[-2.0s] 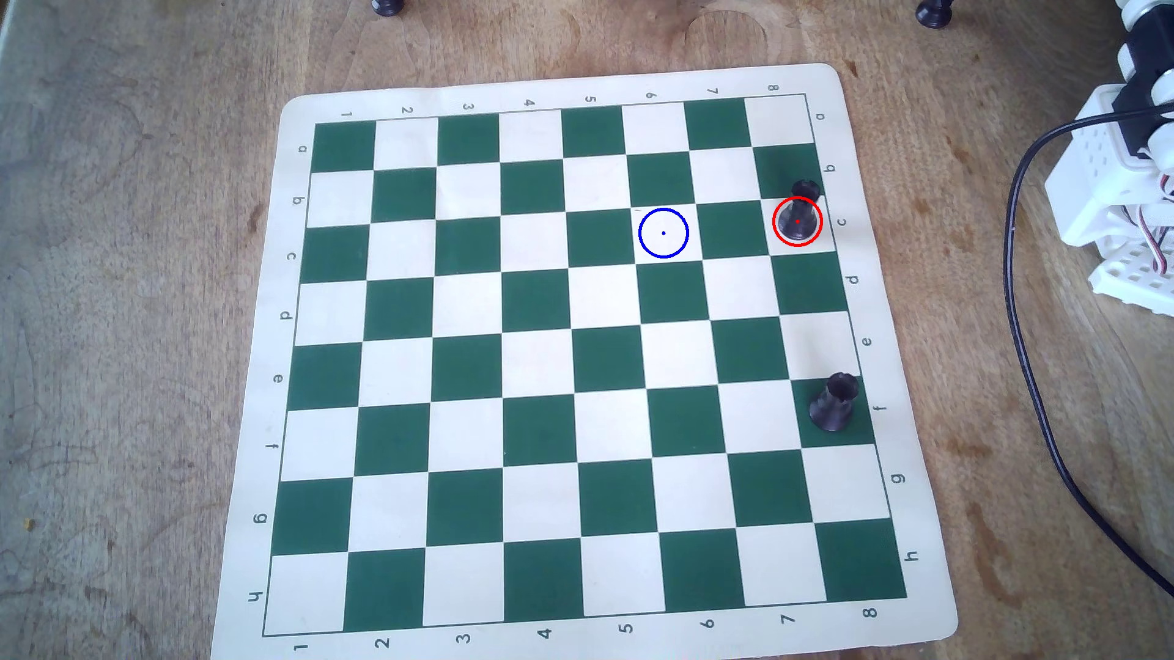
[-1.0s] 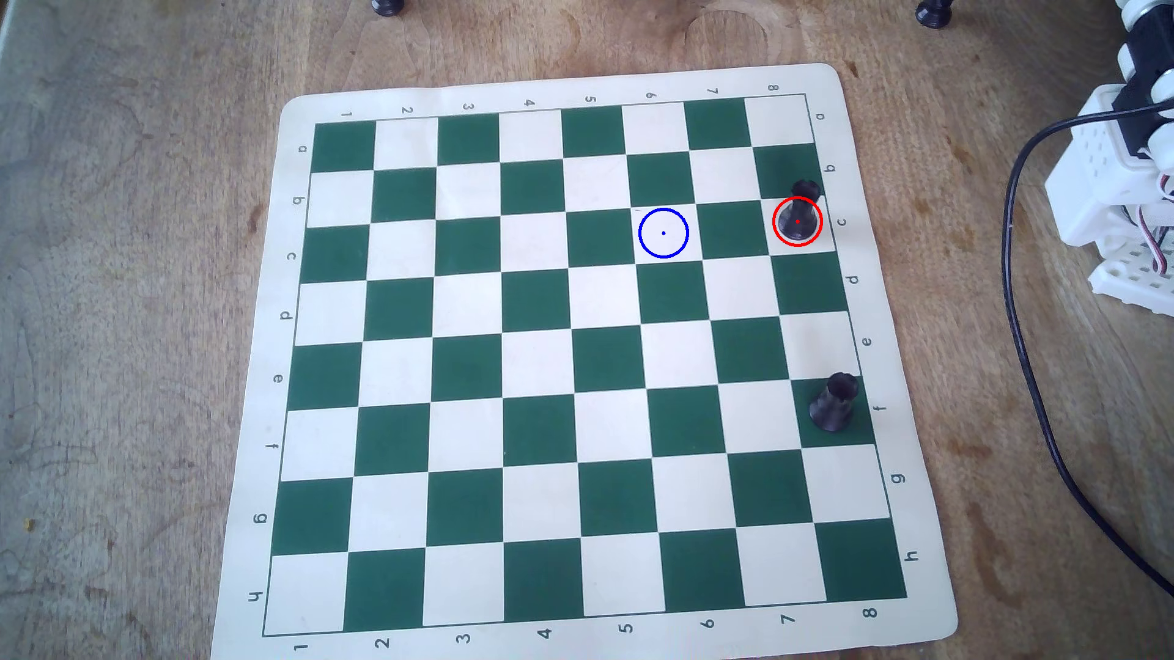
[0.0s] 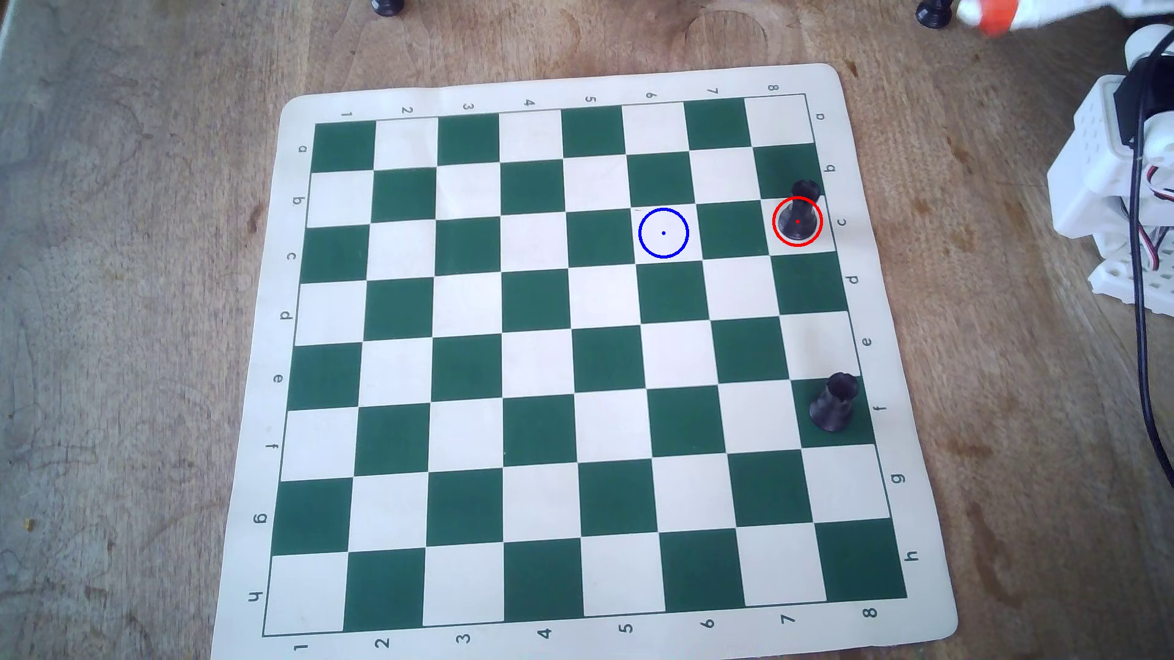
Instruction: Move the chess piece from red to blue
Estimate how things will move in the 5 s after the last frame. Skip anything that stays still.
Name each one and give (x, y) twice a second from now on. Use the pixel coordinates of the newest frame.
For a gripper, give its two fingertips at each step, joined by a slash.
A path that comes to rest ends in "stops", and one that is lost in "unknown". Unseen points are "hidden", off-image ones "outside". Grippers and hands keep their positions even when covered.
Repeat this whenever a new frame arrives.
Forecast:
black chess rook: (800, 211) (800, 211) (800, 211) (800, 211) (800, 211) (800, 211) (800, 211) (800, 211) (800, 209) (805, 201) (772, 194)
gripper: outside (886, 40)/(889, 0) (880, 155)/(885, 115) (857, 216)/(864, 183) (836, 215)/(845, 183) (802, 218)/(811, 191) (785, 217)/(796, 188) (777, 210)/(788, 182) (780, 213)/(785, 200) (782, 209)/(785, 202) (787, 142)/(791, 134)

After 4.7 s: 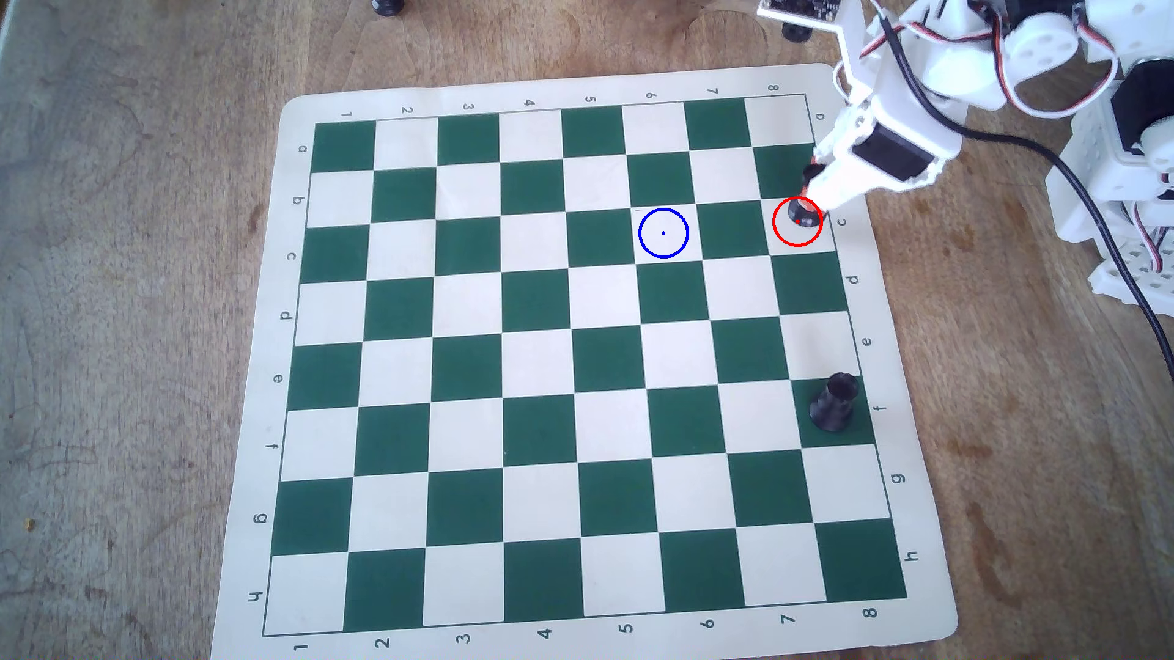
black chess rook: (809, 196) (747, 193) (686, 189) (669, 211) stops
gripper: (789, 205)/(792, 197) (735, 104)/(739, 96) (640, 175)/(645, 168) (642, 232)/(646, 224) (642, 229)/(647, 222) (647, 233)/(659, 215) (667, 193)/(680, 169) (785, 150)/(786, 145) (817, 174)/(817, 174) outside outside

